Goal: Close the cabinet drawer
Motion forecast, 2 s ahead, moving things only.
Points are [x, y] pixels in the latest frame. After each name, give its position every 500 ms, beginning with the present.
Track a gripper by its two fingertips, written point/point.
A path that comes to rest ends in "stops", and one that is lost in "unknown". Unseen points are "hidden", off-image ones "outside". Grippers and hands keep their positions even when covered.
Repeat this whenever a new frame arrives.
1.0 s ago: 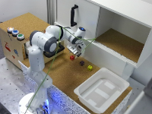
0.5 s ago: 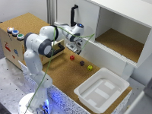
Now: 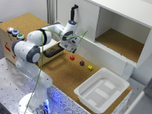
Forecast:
gripper: [73, 50]/[66, 45] [68, 49]/[61, 46] [65, 50]/[59, 47] [64, 53]/[59, 50] [61, 51]/[60, 50]

